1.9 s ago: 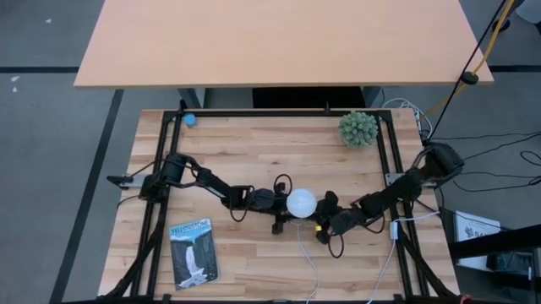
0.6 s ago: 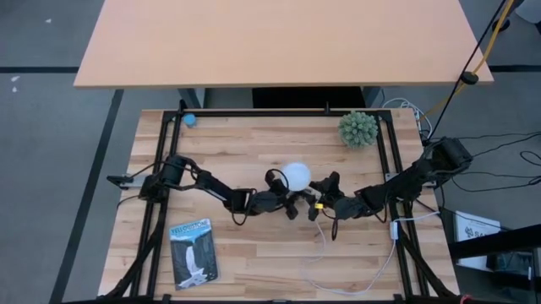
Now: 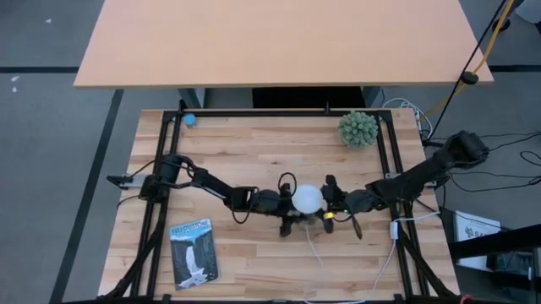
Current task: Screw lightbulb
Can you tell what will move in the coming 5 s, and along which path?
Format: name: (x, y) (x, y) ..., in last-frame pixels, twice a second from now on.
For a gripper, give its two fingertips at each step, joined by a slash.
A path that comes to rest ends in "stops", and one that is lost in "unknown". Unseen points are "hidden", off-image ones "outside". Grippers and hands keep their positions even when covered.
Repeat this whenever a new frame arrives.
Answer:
white light bulb: (307, 199) (300, 198) (300, 196) (301, 194) (303, 188) (305, 182) (306, 186) (308, 194) (308, 198) (300, 194) (302, 185)
lamp socket with round base and white cord: (303, 216) (305, 228) (307, 226) (308, 224) (308, 216) (308, 206) (307, 212) (305, 221) (304, 228) (303, 227) (305, 218)
robot's left gripper: (307, 207)/(307, 217) (308, 221)/(302, 229) (308, 220)/(303, 229) (310, 216)/(305, 224) (310, 216)/(305, 224) (309, 201)/(309, 209) (303, 182)/(307, 190) (306, 199)/(307, 208) (305, 225)/(298, 233) (304, 229)/(295, 235) (307, 217)/(300, 223)
robot's right gripper: (302, 208)/(304, 197) (307, 214)/(306, 201) (306, 213)/(303, 201) (303, 212)/(300, 201) (303, 211)/(301, 203) (302, 201)/(303, 194) (304, 186)/(307, 180) (302, 199)/(304, 192) (307, 216)/(304, 209) (303, 213)/(299, 205) (302, 205)/(298, 194)

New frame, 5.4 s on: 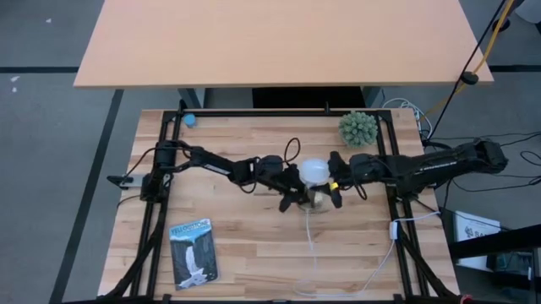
white light bulb: (314, 173) (308, 158) (299, 167) (296, 170) (296, 169) (296, 169) (295, 170) (295, 172) (296, 180) (307, 194) (317, 189)
lamp socket with round base and white cord: (312, 200) (306, 177) (299, 184) (297, 187) (297, 188) (297, 189) (296, 190) (296, 192) (297, 199) (302, 218) (298, 203)
robot's left gripper: (310, 192)/(309, 200) (303, 172)/(307, 180) (286, 174)/(292, 181) (284, 176)/(291, 183) (285, 176)/(291, 183) (287, 180)/(293, 187) (286, 178)/(292, 185) (288, 183)/(294, 190) (292, 192)/(296, 200) (303, 218)/(301, 228) (297, 187)/(299, 196)
robot's right gripper: (310, 189)/(310, 178) (319, 180)/(324, 172) (303, 190)/(309, 186) (296, 183)/(303, 177) (293, 182)/(301, 176) (286, 182)/(296, 169) (288, 180)/(296, 170) (288, 182)/(293, 175) (292, 190)/(295, 184) (303, 207)/(303, 200) (316, 180)/(319, 173)

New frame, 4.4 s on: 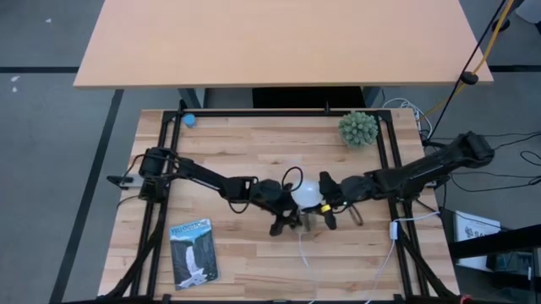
white light bulb: (306, 195) (316, 190) (326, 185) (326, 188) (324, 193) (323, 198) (323, 198) (325, 195) (329, 192) (335, 188) (342, 187)
lamp socket with round base and white cord: (303, 220) (298, 205) (294, 190) stops
robot's left gripper: (303, 216)/(301, 225) (301, 195)/(302, 204) (293, 181)/(296, 191) (290, 182)/(292, 192) (288, 182)/(291, 197) (272, 177)/(272, 194) (240, 170)/(240, 184) (224, 169)/(223, 184) (220, 168)/(218, 183) (220, 168)/(219, 183) (218, 159)/(220, 173)
robot's right gripper: (302, 206)/(302, 199) (312, 182)/(315, 175) (326, 197)/(331, 193) (330, 201)/(335, 197) (329, 203)/(337, 196) (335, 197)/(340, 188) (339, 182)/(346, 172) (344, 177)/(350, 167) (348, 176)/(354, 167) (342, 180)/(346, 168) (340, 179)/(341, 167)

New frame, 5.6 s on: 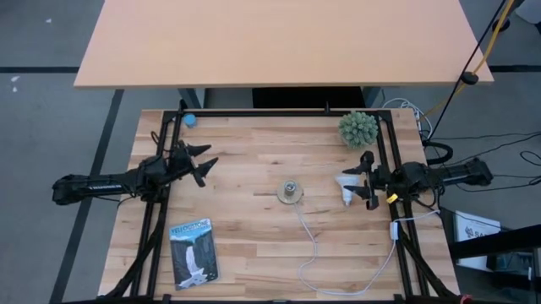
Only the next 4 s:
white light bulb: (347, 187) (348, 187) (346, 187) (343, 187) (336, 188) (330, 190) stops

